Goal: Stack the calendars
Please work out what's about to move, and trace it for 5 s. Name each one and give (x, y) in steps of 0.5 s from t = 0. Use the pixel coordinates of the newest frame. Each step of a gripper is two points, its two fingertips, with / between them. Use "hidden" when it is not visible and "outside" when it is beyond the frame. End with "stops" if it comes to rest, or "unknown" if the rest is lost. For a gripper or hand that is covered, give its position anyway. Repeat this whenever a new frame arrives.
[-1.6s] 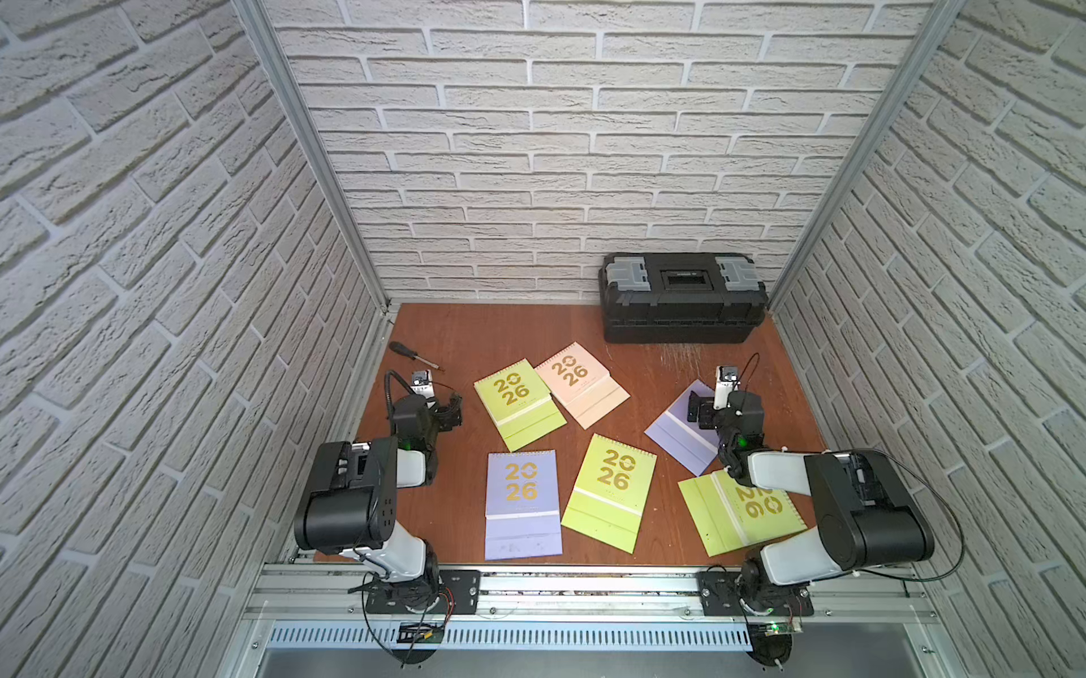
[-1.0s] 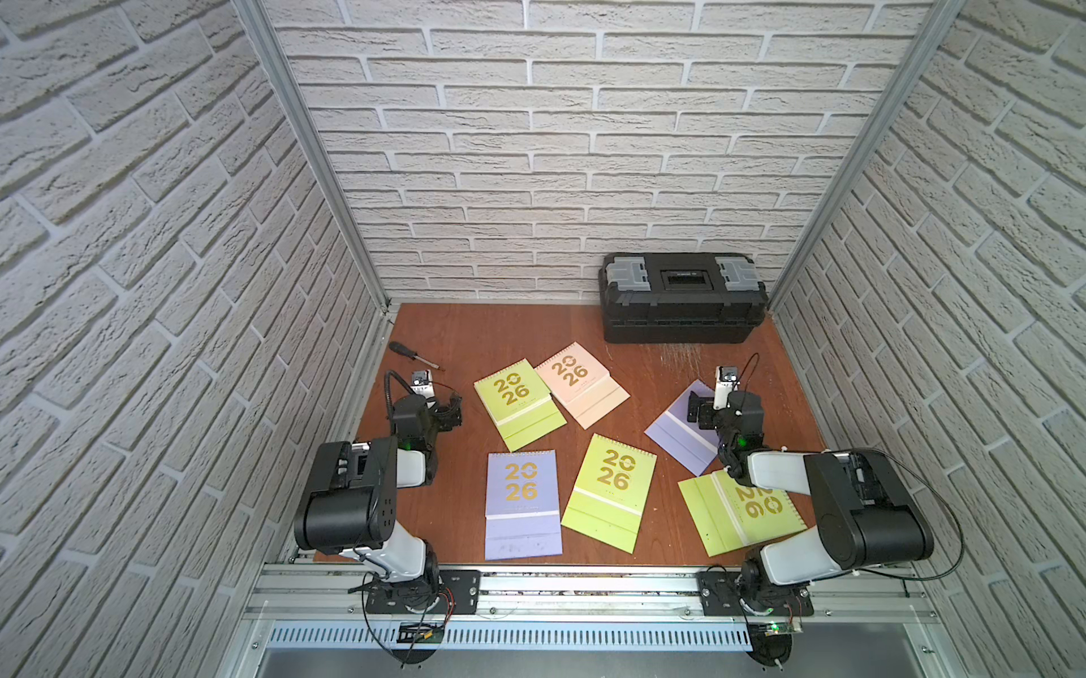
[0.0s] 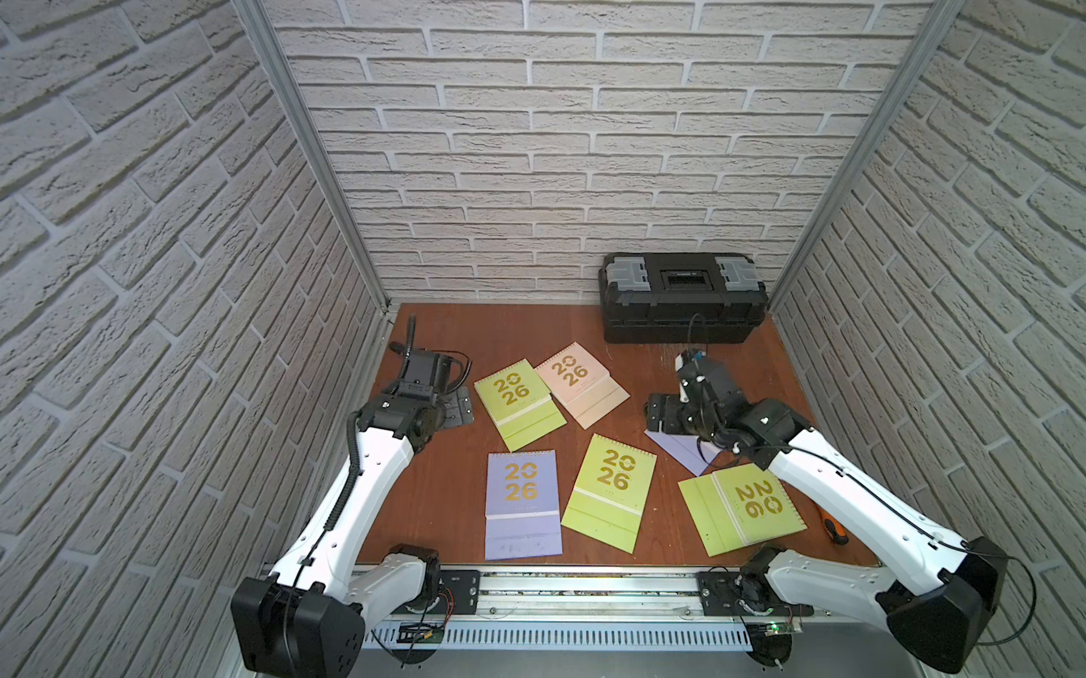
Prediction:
robot's left gripper: (414, 415)/(461, 404) (452, 493)/(487, 477) (474, 497)/(475, 496) (478, 498)/(479, 497) (482, 502)/(482, 502) (487, 498)/(487, 498) (486, 498)/(486, 498) (478, 496)/(479, 495) stops
robot's right gripper: (647, 405)/(688, 409) (551, 483)/(591, 481) (526, 481)/(564, 481) (525, 478)/(563, 481) (521, 481)/(558, 485) (522, 483)/(558, 489) (523, 479)/(555, 489) (523, 478)/(548, 487) (528, 478)/(542, 483) (515, 475)/(522, 477) (522, 478)/(525, 479)

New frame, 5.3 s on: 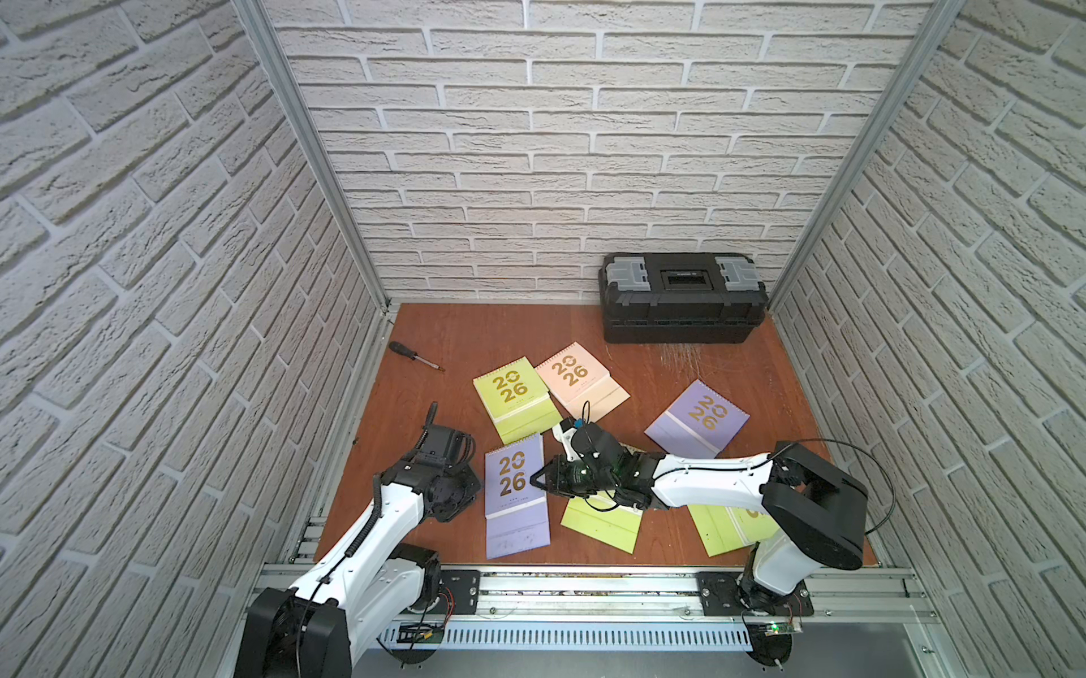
purple 2026 calendar: (516, 495) (540, 490) (575, 476) (604, 476) (613, 485) stops
robot's left gripper: (475, 496)/(475, 496) (481, 485)/(481, 484) (503, 479)/(504, 478) (528, 468)/(528, 468) (541, 464)/(542, 463) stops
robot's right gripper: (531, 480)/(534, 481) (556, 477)/(559, 479) (592, 466)/(594, 468) (632, 467)/(634, 469) (637, 476)/(639, 479) (635, 479)/(637, 481) (634, 480)/(637, 483) (635, 485)/(640, 489) (636, 486)/(642, 490) (637, 485)/(643, 490) (642, 488)/(650, 495)

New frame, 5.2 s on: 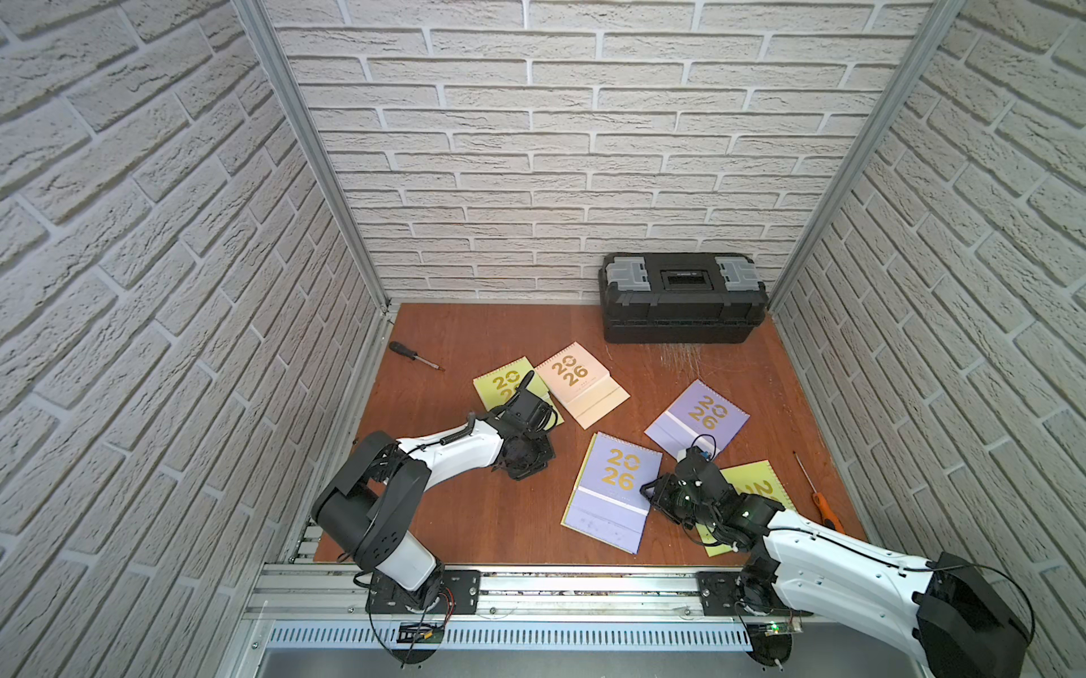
robot's left gripper: (547, 466)/(547, 465) (552, 466)/(553, 465) (559, 466)/(559, 466) (566, 469)/(567, 468) (574, 474)/(575, 474) (576, 479)/(576, 479) (575, 481)/(576, 481) (547, 473)/(548, 472) (503, 459)/(503, 459) (483, 454)/(484, 454) (476, 453)/(477, 452)
robot's right gripper: (642, 489)/(651, 496) (646, 486)/(656, 493) (668, 483)/(672, 486) (665, 474)/(666, 475) (656, 471)/(657, 471) (649, 464)/(649, 464) (645, 459)/(646, 459) (657, 441)/(658, 441) (625, 428)/(631, 429) (587, 422)/(600, 423) (563, 415)/(580, 417)

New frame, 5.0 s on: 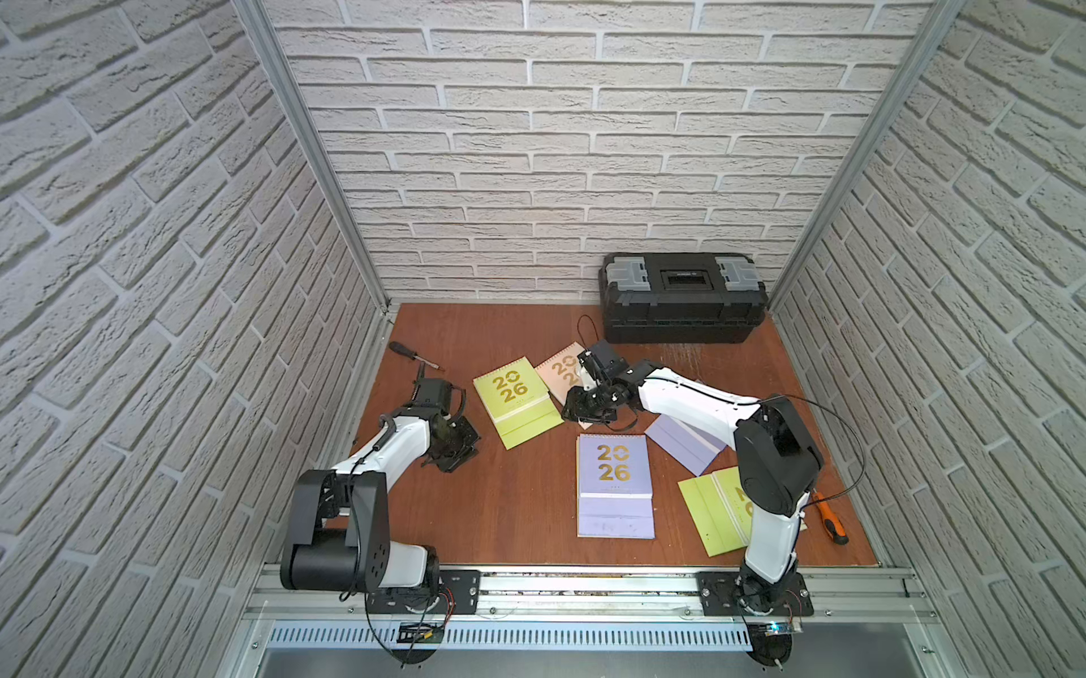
robot's left gripper: (476, 453)/(477, 452) (471, 450)/(472, 450) (471, 441)/(471, 440) (470, 440)/(471, 440) (467, 431)/(467, 430) (467, 416)/(467, 416) (470, 407)/(470, 407) stops
robot's right gripper: (563, 415)/(580, 417) (547, 414)/(568, 418) (538, 417)/(561, 421) (527, 419)/(551, 424) (526, 415)/(553, 422) (523, 399)/(550, 407) (516, 389)/(543, 398) (510, 387)/(536, 397) (511, 382)/(531, 395) (508, 391)/(521, 402) (515, 394)/(518, 397)

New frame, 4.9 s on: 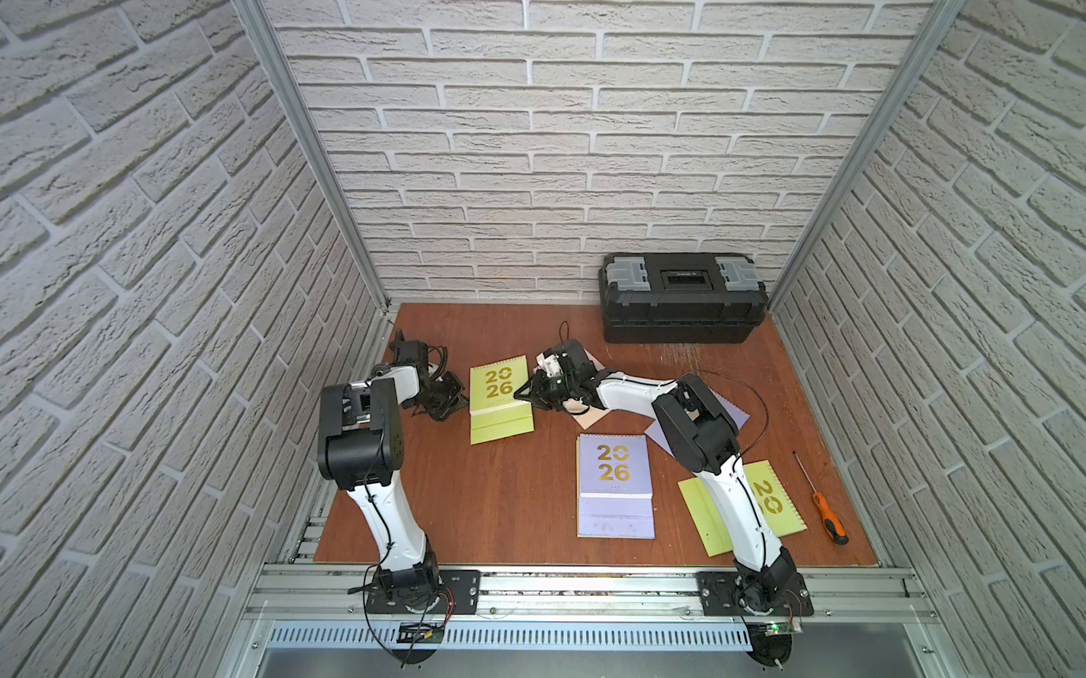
yellow-green 2026 calendar: (501, 400) (501, 398) (511, 393) (559, 407) (601, 431) (623, 463) (631, 471) (627, 478) (622, 476) stops
robot's left gripper: (468, 405)/(469, 404) (467, 411)/(467, 410) (468, 406)/(468, 405) (502, 406)/(502, 406) (530, 418)/(531, 418) (545, 431)/(545, 431) (558, 438)/(558, 438) (563, 443)/(563, 443) (571, 448)/(572, 448) stops
robot's right gripper: (514, 394)/(520, 399) (515, 392)/(517, 394) (527, 387)/(529, 389) (573, 398)/(576, 400) (619, 427)/(622, 429) (642, 459)/(644, 461) (651, 471)/(653, 473) (648, 480)/(649, 482) (642, 475)/(644, 477) stops

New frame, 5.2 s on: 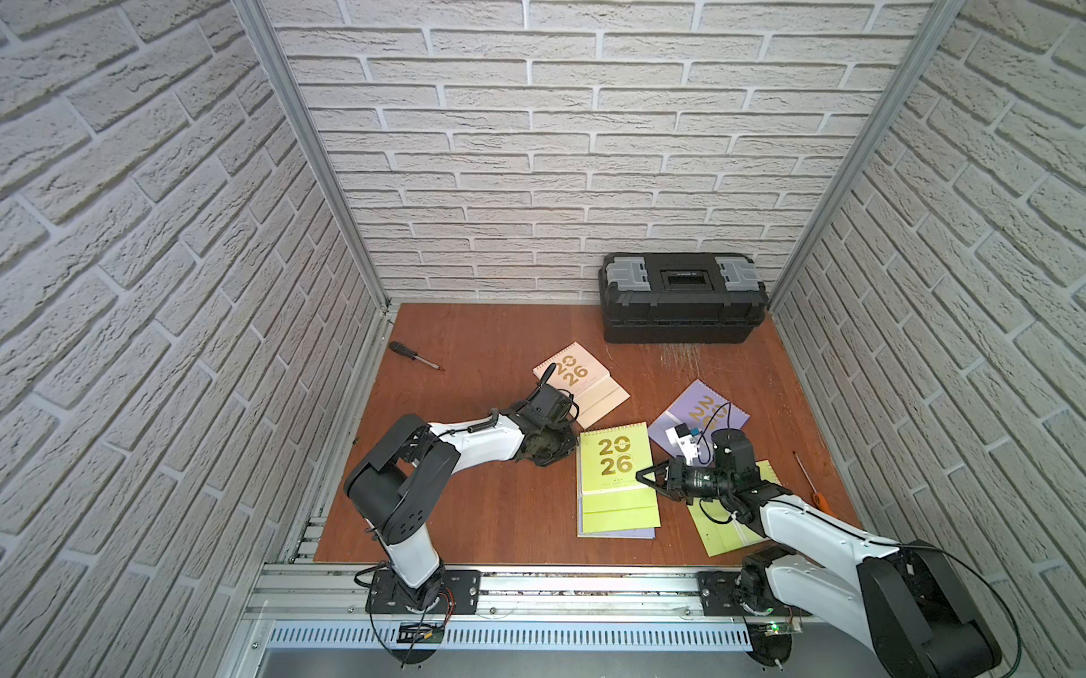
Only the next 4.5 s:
robot's left gripper: (573, 450)/(573, 450) (573, 450)/(573, 450) (572, 451)/(573, 451) (572, 451)/(573, 451) (572, 452)/(573, 452) (572, 452)/(573, 452) (572, 452)/(573, 452) (572, 452)/(573, 452) (555, 439)/(555, 439) (539, 412)/(539, 412)
robot's right gripper: (637, 476)/(638, 478) (638, 480)/(643, 485) (637, 476)/(648, 486) (638, 471)/(655, 483) (654, 463)/(677, 473) (664, 468)/(693, 473) (656, 471)/(683, 475) (653, 470)/(680, 475) (656, 439)/(684, 442) (602, 390)/(627, 387)

